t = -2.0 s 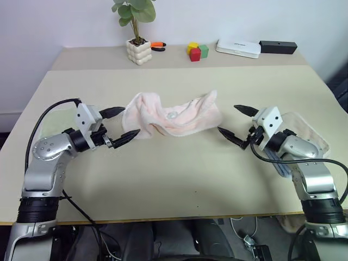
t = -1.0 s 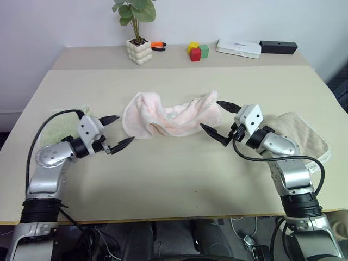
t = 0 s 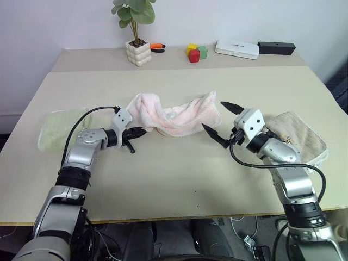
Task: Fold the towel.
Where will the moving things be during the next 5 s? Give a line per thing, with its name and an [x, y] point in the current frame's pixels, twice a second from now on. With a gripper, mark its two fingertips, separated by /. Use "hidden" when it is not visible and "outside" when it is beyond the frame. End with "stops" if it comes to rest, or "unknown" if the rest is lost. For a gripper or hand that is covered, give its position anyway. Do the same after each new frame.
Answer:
pink towel: [172, 116] [171, 117] [171, 117] [175, 123] [159, 68] [158, 82] [168, 117] [175, 143] [175, 136] [174, 132] [175, 132]
left gripper: [145, 130]/[147, 132] [141, 129]/[144, 132] [138, 129]/[141, 132] [121, 134]/[124, 136] [103, 45]/[105, 47] [98, 71]/[101, 73] [103, 121]/[107, 126] [104, 162]/[110, 167] [110, 126]/[116, 131] [114, 116]/[118, 120] [118, 120]/[122, 124]
right gripper: [220, 102]/[202, 123] [214, 113]/[203, 134] [208, 121]/[205, 127] [228, 129]/[227, 134] [225, 64]/[224, 67] [222, 90]/[221, 95] [232, 136]/[230, 141] [243, 166]/[241, 172] [238, 136]/[235, 141] [227, 119]/[226, 124] [228, 119]/[227, 124]

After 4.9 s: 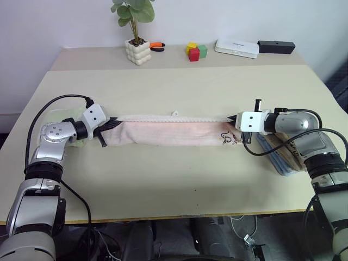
left gripper: [118, 117]/[122, 121] [117, 128]/[121, 133] [115, 139]/[120, 144] [119, 131]/[123, 135] [122, 121]/[127, 126] [119, 113]/[129, 124] [116, 105]/[130, 122] [118, 81]/[125, 86] [144, 99]/[148, 99] [128, 110]/[131, 110] [124, 110]/[129, 114]
right gripper: [227, 117]/[226, 122] [232, 126]/[231, 130] [236, 134]/[235, 139] [232, 130]/[231, 135] [227, 123]/[226, 129] [224, 111]/[224, 127] [221, 100]/[222, 124] [220, 78]/[215, 89] [216, 101]/[213, 103] [228, 117]/[226, 118] [233, 121]/[231, 122]

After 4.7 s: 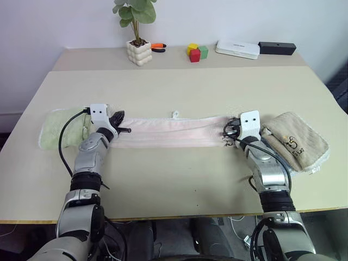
pink towel: [174, 133] [174, 133] [174, 133] [174, 133] [174, 131] [173, 129] [162, 130] [153, 131] stops
left gripper: [121, 111]/[124, 111] [126, 109]/[132, 116] [131, 107]/[140, 121] [135, 105]/[147, 124] [133, 103]/[147, 121] [132, 102]/[146, 120] [131, 102]/[145, 120] [131, 101]/[146, 119] [131, 103]/[146, 120] [132, 104]/[147, 121] [131, 110]/[145, 125]
right gripper: [233, 118]/[231, 119] [234, 124]/[231, 125] [234, 130]/[232, 130] [236, 134]/[234, 135] [241, 122]/[239, 123] [237, 108]/[236, 110] [207, 118]/[205, 120] [172, 134]/[170, 138] [159, 133]/[155, 144] [166, 105]/[155, 123] [173, 114]/[170, 116]

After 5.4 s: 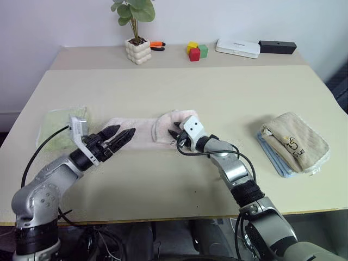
pink towel: [152, 132] [153, 132] [155, 131] [163, 129] [176, 125] [185, 125] [184, 127] [184, 128] [184, 128] [181, 129] [178, 129]
left gripper: [120, 126]/[135, 129] [115, 134]/[119, 133] [113, 139]/[115, 138] [127, 130]/[130, 130] [162, 116]/[164, 116] [204, 128]/[207, 129] [192, 119]/[195, 120] [178, 101]/[181, 101] [175, 101]/[177, 101] [177, 119]/[180, 118] [166, 95]/[185, 94]
right gripper: [174, 123]/[168, 130] [190, 105]/[177, 126] [200, 100]/[189, 123] [215, 99]/[202, 122] [244, 104]/[231, 126] [251, 106]/[235, 129] [231, 99]/[219, 114] [203, 92]/[197, 98] [196, 104]/[194, 105] [210, 119]/[207, 121] [243, 86]/[219, 92]

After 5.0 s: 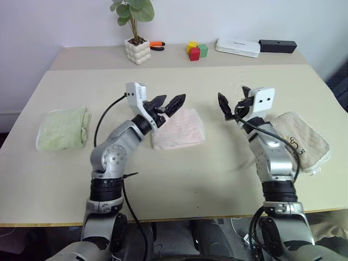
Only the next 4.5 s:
pink towel: [178, 129] [179, 129] [185, 129] [195, 127] [163, 120] [111, 117] [59, 113] [63, 117] [61, 116] [59, 116]
left gripper: [166, 95]/[185, 94] [154, 122]/[160, 121] [173, 127]/[175, 125] [184, 132]/[187, 129] [154, 125]/[156, 123] [107, 119]/[108, 117] [60, 114]/[61, 111] [83, 119]/[93, 121] [104, 107]/[124, 115] [120, 94]/[142, 106]
right gripper: [243, 86]/[219, 92] [236, 100]/[222, 121] [234, 102]/[222, 125] [236, 109]/[224, 134] [230, 110]/[220, 135] [222, 109]/[214, 133] [214, 107]/[207, 132] [219, 105]/[211, 128] [224, 103]/[214, 125] [233, 99]/[222, 121]

